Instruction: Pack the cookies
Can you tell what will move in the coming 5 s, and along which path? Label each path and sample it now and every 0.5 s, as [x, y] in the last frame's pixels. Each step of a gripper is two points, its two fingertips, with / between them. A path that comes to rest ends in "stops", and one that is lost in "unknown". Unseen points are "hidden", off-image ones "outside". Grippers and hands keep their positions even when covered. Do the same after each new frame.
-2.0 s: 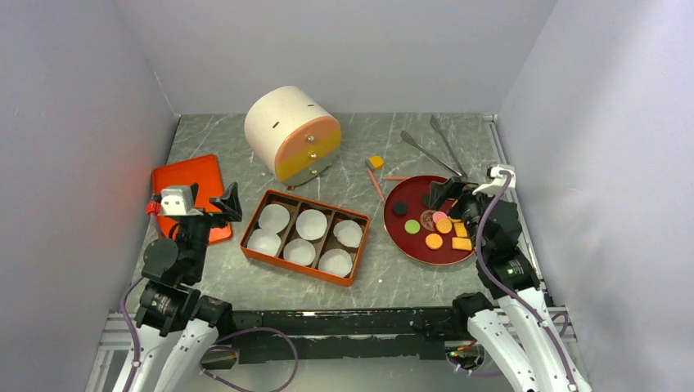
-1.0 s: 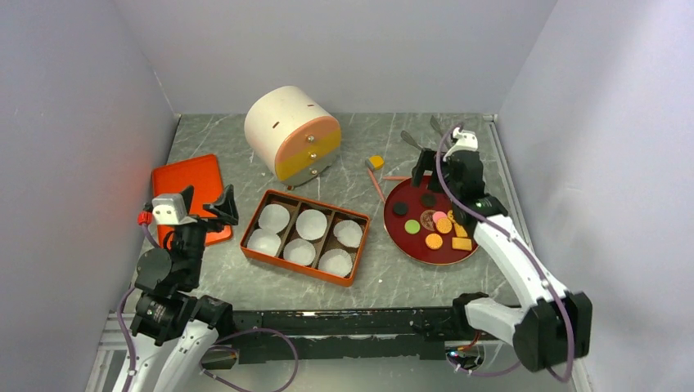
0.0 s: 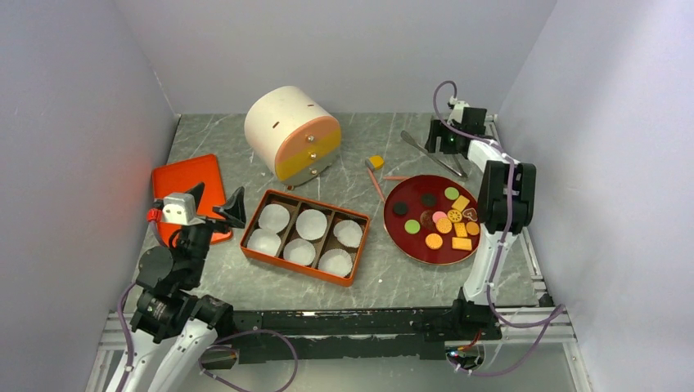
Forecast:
metal tongs: [437, 148] [437, 148] [437, 149] [432, 147] [418, 132] [387, 154] [360, 185] [332, 203] [326, 209] stops
robot's left gripper: [204, 182]/[241, 186] [211, 180]/[248, 186] [214, 180]/[251, 186] [214, 180]/[251, 186] [218, 180]/[254, 186] [234, 183]/[267, 189] [258, 188]/[284, 189] [282, 187]/[301, 183] [298, 190]/[314, 185] [309, 194]/[319, 189] [315, 194]/[319, 192]
robot's right gripper: [425, 147]/[445, 147] [419, 157]/[431, 155] [421, 156]/[425, 154] [424, 151]/[424, 150] [412, 124]/[412, 124] [385, 159]/[386, 158] [352, 178]/[353, 178] [321, 198]/[322, 197] [315, 205]/[315, 204] stops

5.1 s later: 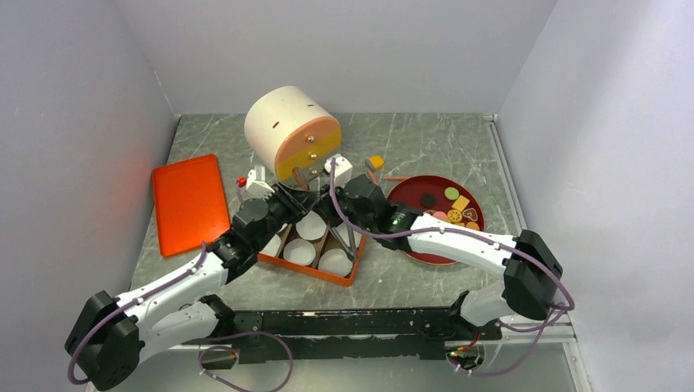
robot's right gripper: [313, 207]/[315, 206] [307, 208]/[324, 196] [323, 216]/[350, 198] [325, 228]/[352, 211] [321, 227]/[347, 211] [320, 221]/[343, 207] [323, 221]/[337, 212] [322, 225]/[333, 217] [320, 231]/[329, 222] stops

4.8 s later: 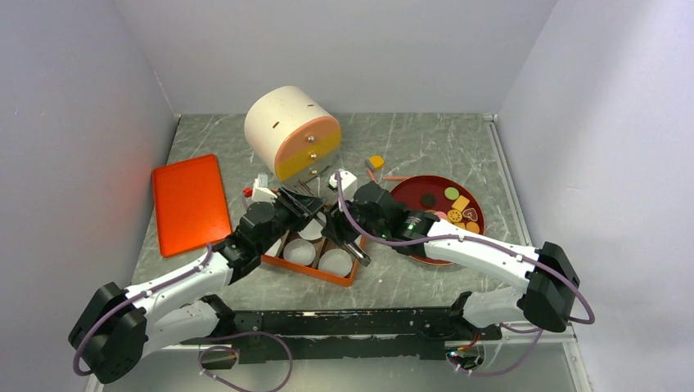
metal tongs: [334, 219] [332, 218] [333, 217] [330, 218] [330, 219] [329, 219] [330, 220] [334, 220] [357, 215] [398, 205] [415, 218]
robot's left gripper: [320, 205]/[324, 198] [322, 206]/[324, 200] [320, 207]/[322, 200] [321, 208]/[323, 202] [321, 208]/[322, 202] [320, 210]/[321, 204] [317, 217]/[320, 204] [314, 219]/[320, 203] [277, 197]/[296, 182] [220, 174]/[257, 172] [216, 180]/[254, 181]
robot's right gripper: [322, 232]/[331, 223] [321, 230]/[328, 223] [323, 228]/[327, 223] [321, 229]/[329, 222] [321, 230]/[329, 222] [320, 231]/[329, 223] [322, 230]/[330, 223] [327, 230]/[335, 223] [346, 218]/[356, 210] [389, 211]/[403, 207] [411, 220]/[425, 219]

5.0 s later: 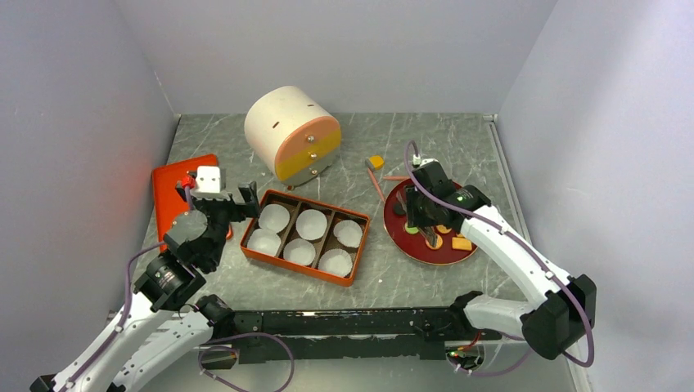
metal tongs: [415, 218] [413, 221] [411, 222] [410, 221] [412, 220] [407, 209] [373, 207] [327, 216] [304, 220] [299, 223] [299, 224]
black round cookie: [400, 208] [400, 208] [400, 208] [400, 208] [400, 207] [388, 191] [347, 187] [297, 201] [274, 212] [272, 217] [272, 220]
robot's left gripper: [216, 180]/[254, 181] [208, 179]/[247, 179] [208, 179]/[246, 179] [209, 179]/[247, 180] [209, 179]/[247, 179] [206, 179]/[244, 178] [200, 180]/[238, 177] stops
robot's right gripper: [411, 220]/[424, 219] [409, 224]/[424, 222] [405, 225]/[422, 223] [404, 225]/[420, 223] [407, 224]/[419, 222] [407, 208]/[418, 205] [366, 209]/[376, 203] [320, 222]/[328, 214] [299, 227]/[307, 219] [297, 232]/[304, 224] [295, 234]/[306, 222]

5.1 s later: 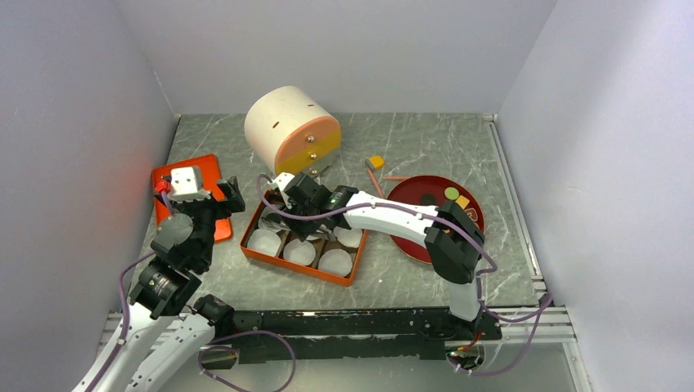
metal tongs: [299, 224] [309, 214] [337, 207] [396, 202] [429, 210] [437, 213] [434, 216] stops
robot's right gripper: [295, 234]/[306, 222] [294, 220]/[306, 208] [324, 215]/[335, 206] [384, 203]/[396, 200] [421, 210]/[433, 211] [429, 211]/[446, 214] [426, 212]/[444, 216] [427, 215]/[442, 218] [424, 220]/[442, 222] [422, 224]/[439, 225] [423, 220]/[435, 220]

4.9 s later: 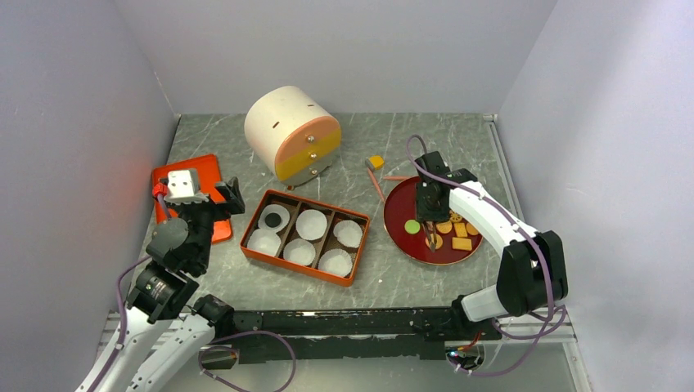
metal tongs: [429, 220] [427, 209] [390, 205] [355, 212] [338, 230] [336, 236] [336, 235] [353, 224] [383, 214] [420, 222] [424, 230]
black round cookie: hidden hidden hidden [328, 188] [310, 213] [310, 225] stops
robot's right gripper: [423, 221]/[435, 221] [423, 211]/[434, 211] [394, 198]/[404, 196] [350, 213]/[359, 209] [337, 234]/[346, 228] [334, 242]/[345, 234] [333, 244]/[347, 233] [337, 234]/[349, 226] [374, 215]/[388, 210] [415, 226]/[431, 225] [418, 234]/[437, 233]

